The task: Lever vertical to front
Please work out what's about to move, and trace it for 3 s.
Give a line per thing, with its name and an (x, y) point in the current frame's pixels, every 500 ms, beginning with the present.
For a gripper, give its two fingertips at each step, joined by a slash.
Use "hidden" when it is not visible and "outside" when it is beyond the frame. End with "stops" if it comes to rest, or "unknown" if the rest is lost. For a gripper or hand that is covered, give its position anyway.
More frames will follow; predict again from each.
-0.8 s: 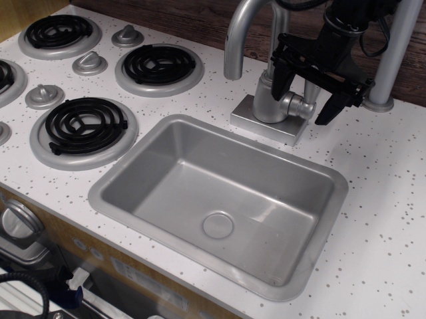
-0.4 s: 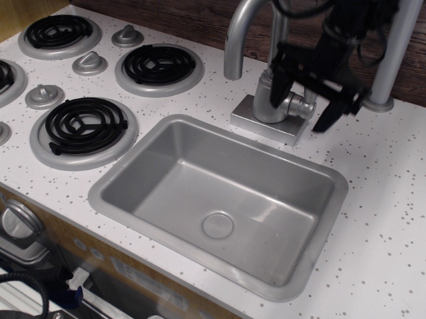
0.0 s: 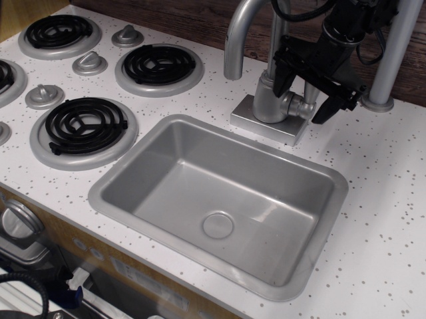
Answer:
silver faucet lever: (311, 92) (311, 92) (311, 92) (311, 92) (309, 95) (303, 107) (298, 122)
black robot gripper: (276, 99)/(315, 123) (282, 86)/(320, 112) (288, 74)/(324, 100) (294, 79)/(321, 98) (294, 90)/(314, 102) (285, 112)/(306, 123) (278, 137)/(300, 146)

